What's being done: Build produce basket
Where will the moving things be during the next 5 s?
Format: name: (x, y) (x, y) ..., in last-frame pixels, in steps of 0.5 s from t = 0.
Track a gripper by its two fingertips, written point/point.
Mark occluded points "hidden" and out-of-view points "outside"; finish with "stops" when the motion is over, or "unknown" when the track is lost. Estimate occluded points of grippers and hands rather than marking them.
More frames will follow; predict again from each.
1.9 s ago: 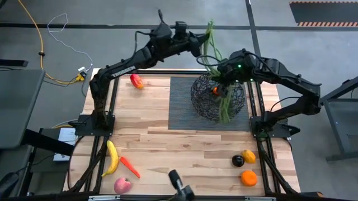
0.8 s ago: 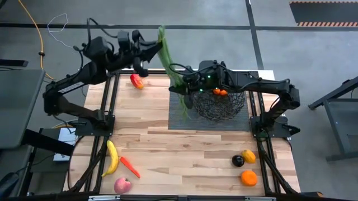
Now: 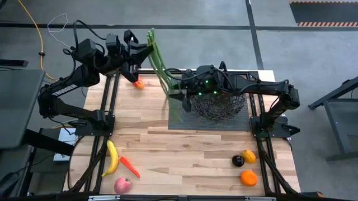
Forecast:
bunch of green garlic stalks: (163, 74) (157, 67) (152, 63) (151, 63) (151, 62) (151, 62) (150, 61) (163, 66) (192, 75) (211, 85) (216, 94)
robot's left gripper: (154, 45)/(154, 46) (148, 41)/(148, 41) (144, 38)/(144, 38) (143, 38)/(143, 38) (141, 36)/(141, 37) (140, 35)/(140, 35) (138, 32)/(138, 33) (147, 38)/(147, 38) (180, 49)/(180, 50) (212, 61)/(212, 62) (218, 67)/(219, 67)
robot's right gripper: (169, 97)/(170, 90) (160, 96)/(164, 86) (154, 97)/(159, 88) (148, 95)/(153, 86) (148, 95)/(152, 87) (148, 92)/(150, 88) (149, 92)/(150, 92) (166, 93)/(166, 92) (200, 91)/(200, 91) (226, 97)/(226, 97) (221, 107)/(221, 107)

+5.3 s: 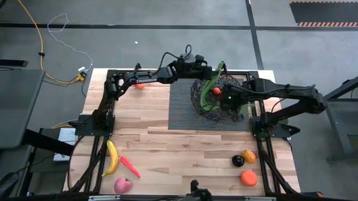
bunch of green garlic stalks: (215, 96) (212, 98) (210, 101) stops
robot's left gripper: (218, 73)/(218, 73) (212, 74)/(212, 74) (211, 83)/(211, 83) (206, 83)/(206, 83) (205, 83)/(205, 83) (204, 81)/(206, 83) (202, 80)/(207, 83) (204, 77)/(209, 80) (202, 77)/(206, 82) (202, 74)/(206, 79) (205, 64)/(208, 68)

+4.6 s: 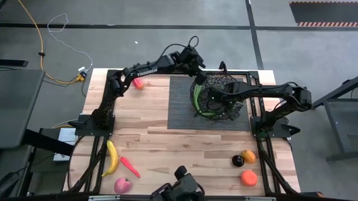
robot's left gripper: (202, 72)/(206, 77) (206, 62)/(210, 66) (206, 61)/(210, 65) stops
robot's right gripper: (222, 108)/(222, 108) (225, 105)/(225, 105) (222, 103)/(222, 103) (221, 108)/(221, 108) (220, 113)/(220, 113) (219, 112)/(219, 112) (220, 115)/(220, 115) (220, 115)/(220, 115) (223, 115)/(217, 111) (222, 114)/(215, 109) (224, 114)/(218, 109)

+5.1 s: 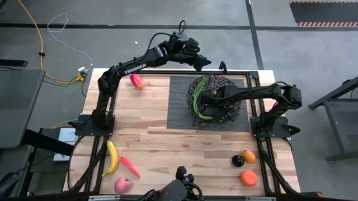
robot's left gripper: (206, 59)/(210, 62) (201, 52)/(205, 54) (181, 47)/(184, 53) (158, 78)/(157, 85) (144, 89)/(142, 98) (145, 91)/(143, 100) (146, 101)/(146, 101) stops
robot's right gripper: (225, 114)/(218, 108) (227, 110)/(222, 103) (222, 98)/(224, 89) (214, 97)/(216, 89) (214, 97)/(215, 89) (214, 99)/(215, 90) (214, 99)/(215, 90) (225, 122)/(226, 115) (244, 161)/(251, 157) (237, 163)/(246, 162) (236, 163)/(245, 161)

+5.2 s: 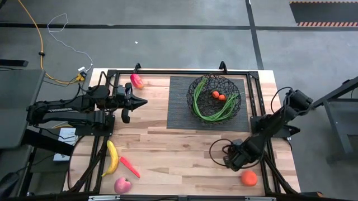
dark purple plum: hidden hidden hidden hidden hidden hidden hidden hidden (198, 111) (195, 97) (197, 95)
robot's right gripper: (235, 165)/(244, 162) (230, 158)/(235, 151) (233, 159)/(237, 150) (233, 156)/(240, 144) (232, 157)/(240, 146) (231, 156)/(240, 146) (231, 153)/(238, 147) (221, 154)/(225, 146) (191, 108)/(194, 99) (189, 103)/(191, 93) (189, 103)/(191, 93)

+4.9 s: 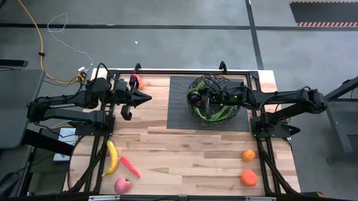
dark purple plum: (195, 97) (208, 87) (208, 92) stops
robot's right gripper: (189, 103)/(191, 93) (201, 91)/(208, 85) (204, 97)/(211, 91) (203, 98)/(211, 93) (202, 97)/(210, 92) (201, 98)/(212, 91) (206, 94)/(217, 86) (208, 99)/(215, 88) (206, 98)/(208, 84) (206, 97)/(207, 92) (207, 98)/(207, 98)

